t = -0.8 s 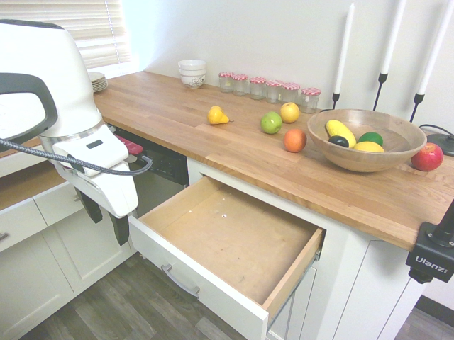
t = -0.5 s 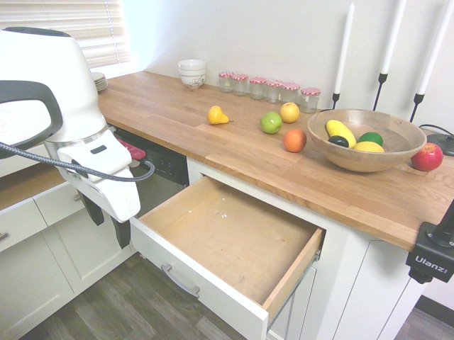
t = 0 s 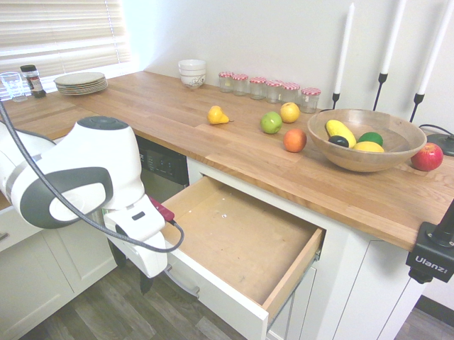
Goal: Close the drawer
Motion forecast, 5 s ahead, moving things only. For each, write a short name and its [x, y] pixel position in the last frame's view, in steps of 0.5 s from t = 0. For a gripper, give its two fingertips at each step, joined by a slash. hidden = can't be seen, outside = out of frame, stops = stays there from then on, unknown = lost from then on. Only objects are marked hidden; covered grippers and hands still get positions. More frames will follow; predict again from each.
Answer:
white wooden drawer with metal handle: [223, 250] [223, 250] [223, 250] [223, 250] [223, 250] [223, 250] [231, 242] [243, 231] [254, 221] [258, 217] [260, 216]
gripper: [147, 289]/[125, 268] [172, 319]/[149, 299] [182, 318]/[159, 299] [181, 314]/[163, 299] [178, 308]/[168, 299] [175, 302]/[174, 301] [190, 284]/[190, 284] [212, 263]/[212, 263] [228, 243]/[228, 243] [237, 232]/[237, 232] [240, 230]/[240, 230]

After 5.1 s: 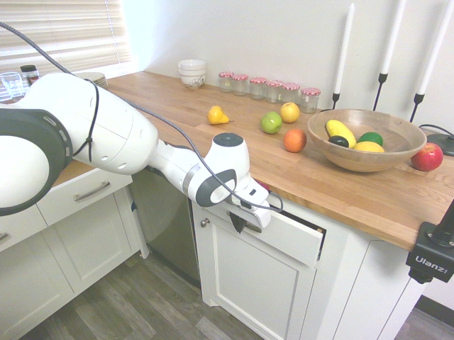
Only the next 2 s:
gripper: [241, 230]/[241, 230] [237, 239]/[237, 239] [209, 244]/[209, 244] [175, 254]/[175, 254] [163, 273]/[163, 273]

